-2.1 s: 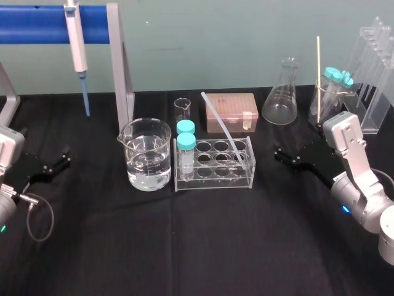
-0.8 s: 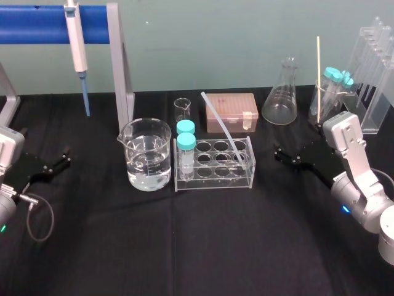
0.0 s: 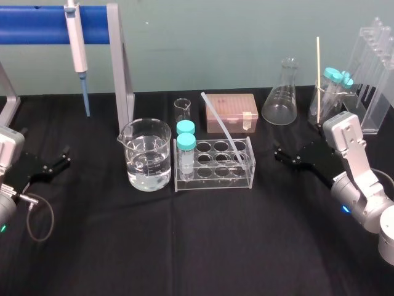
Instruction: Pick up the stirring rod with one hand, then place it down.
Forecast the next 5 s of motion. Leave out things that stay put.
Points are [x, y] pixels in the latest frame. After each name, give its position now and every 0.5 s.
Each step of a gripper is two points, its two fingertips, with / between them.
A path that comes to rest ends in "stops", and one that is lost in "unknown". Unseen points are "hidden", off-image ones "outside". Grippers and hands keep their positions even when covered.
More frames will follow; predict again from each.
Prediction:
translucent white stirring rod: [225, 131] [225, 131] [225, 131] [225, 131] [225, 131] [225, 131] [225, 131] [225, 131] [225, 131] [226, 130] [228, 122]
robot's right gripper: [274, 140]/[307, 121] [274, 139]/[307, 120] [260, 123]/[291, 100] [232, 116]/[258, 89] [211, 116]/[233, 90] [198, 122]/[217, 97] [198, 122]/[217, 97] [199, 120]/[215, 99] [204, 114]/[211, 104] [209, 111]/[210, 109] [212, 103]/[214, 101]

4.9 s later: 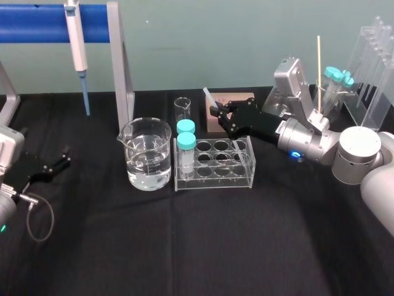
translucent white stirring rod: [227, 128] [233, 100] [246, 73] [259, 77] [259, 82] stops
robot's right gripper: [210, 107]/[212, 105] [221, 77]/[223, 75] [237, 48]/[239, 46] [253, 52]/[256, 50] [253, 58]/[256, 56] stops

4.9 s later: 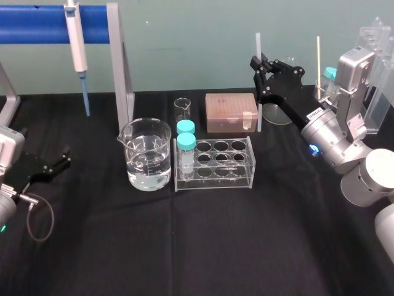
translucent white stirring rod: [259, 83] [259, 83] [259, 83] [254, 84] [244, 89] [238, 94] [236, 101] [234, 109] [233, 118] [233, 120] [231, 122]
robot's right gripper: [253, 57]/[256, 55] [253, 57]/[256, 55] [253, 57]/[256, 55] [249, 58]/[252, 56] [235, 63]/[238, 62] [231, 69]/[234, 67] [229, 76]/[231, 75] [226, 84]/[228, 83] [224, 95]/[226, 94] [224, 97]/[226, 96] [221, 98]/[228, 94]

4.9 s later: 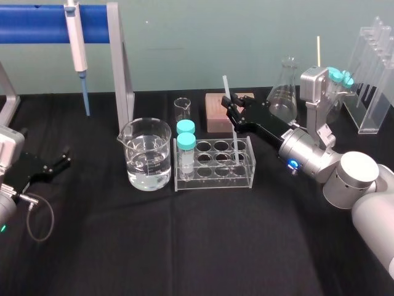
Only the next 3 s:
translucent white stirring rod: [231, 120] [228, 128] stops
robot's right gripper: [223, 97]/[227, 95] [215, 100]/[231, 90] [211, 103]/[236, 88] [215, 92]/[242, 77] [242, 69]/[274, 56] [261, 100]/[292, 92] [258, 110]/[288, 102]

